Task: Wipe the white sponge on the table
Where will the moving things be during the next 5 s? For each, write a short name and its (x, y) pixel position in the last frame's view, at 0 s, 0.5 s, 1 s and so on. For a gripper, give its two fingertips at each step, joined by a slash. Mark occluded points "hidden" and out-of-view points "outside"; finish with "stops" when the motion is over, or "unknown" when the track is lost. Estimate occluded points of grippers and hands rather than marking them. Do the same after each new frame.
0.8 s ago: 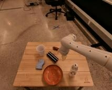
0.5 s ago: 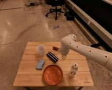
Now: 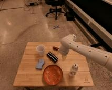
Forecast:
robot's right gripper: (63, 60)/(57, 53) (63, 60)/(57, 53) (63, 60)/(57, 53) (63, 60)/(57, 53) (59, 61)/(52, 53) (50, 61)/(43, 55) (46, 61)/(37, 57) (45, 63)/(36, 60) (45, 64)/(36, 62) (44, 65)/(36, 64) (41, 64)/(39, 64)

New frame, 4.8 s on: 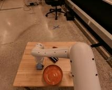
light blue sponge: (40, 64) (44, 63) (47, 64) (46, 68) (41, 71) (36, 71) (33, 67) (35, 63) (40, 62) (42, 64) (43, 69)
orange bowl: (53, 75) (53, 75) (53, 76) (54, 79) (55, 80) stops
robot's right gripper: (42, 65)/(37, 64) (42, 62)/(41, 62) (47, 62)/(46, 62) (46, 67)/(45, 67) (41, 71)/(40, 71) (36, 70)/(35, 70) (32, 66)/(31, 66) (34, 63)/(33, 63) (39, 60)/(39, 60) (44, 63)/(43, 63) (44, 68)/(40, 68)

